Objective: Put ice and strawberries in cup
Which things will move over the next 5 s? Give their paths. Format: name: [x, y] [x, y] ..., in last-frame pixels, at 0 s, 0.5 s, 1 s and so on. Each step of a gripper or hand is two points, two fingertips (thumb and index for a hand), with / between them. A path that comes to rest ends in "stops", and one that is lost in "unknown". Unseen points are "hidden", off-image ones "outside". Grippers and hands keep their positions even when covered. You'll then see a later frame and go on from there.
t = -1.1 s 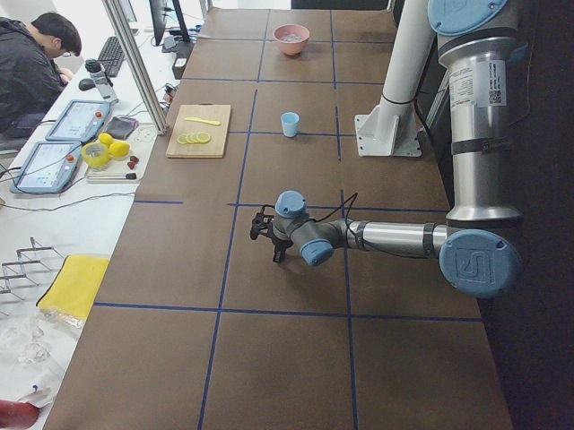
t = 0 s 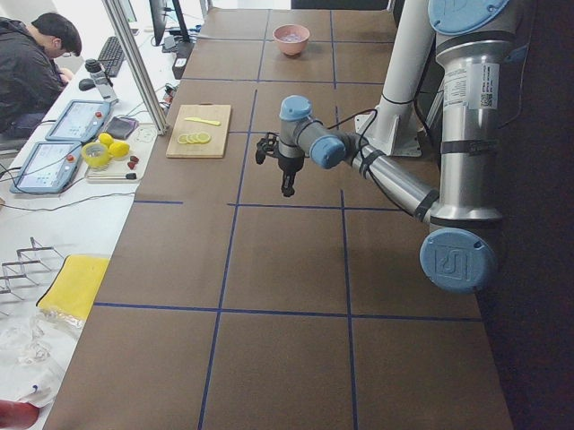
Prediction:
small red strawberry: [288, 193] [294, 156] [298, 128] [294, 121] [291, 114] hidden hidden hidden hidden hidden hidden
seated person's hand: [67, 75]/[71, 80] [67, 75]/[71, 80] [67, 75]/[71, 80] [67, 75]/[71, 80] [67, 75]/[71, 80] [67, 75]/[71, 80] [67, 75]/[70, 80] [65, 76]/[69, 81] [62, 80]/[65, 85] [61, 83]/[65, 87] [60, 85]/[64, 89]
robot's left gripper: [287, 196]/[289, 189] [292, 150]/[292, 144] [295, 127]/[294, 121] [288, 113]/[287, 108] [290, 114]/[288, 109] [293, 116]/[288, 103] [290, 135]/[291, 120] [270, 176]/[280, 160] [244, 238]/[259, 215] [253, 292]/[264, 263] [261, 303]/[271, 272]

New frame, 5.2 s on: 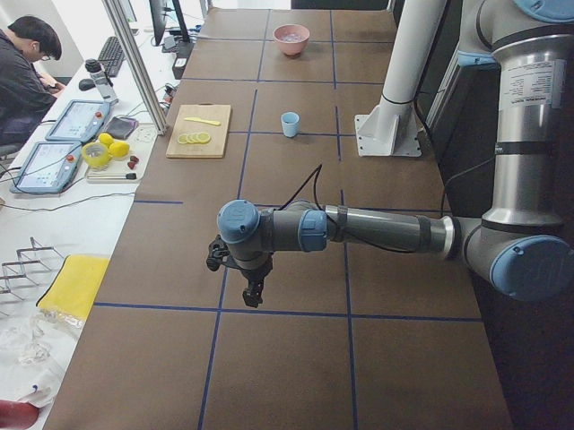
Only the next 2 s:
seated person's hand: [59, 86]/[64, 90] [62, 80]/[66, 86] [64, 76]/[69, 82] [67, 73]/[71, 78] [70, 69]/[74, 74]

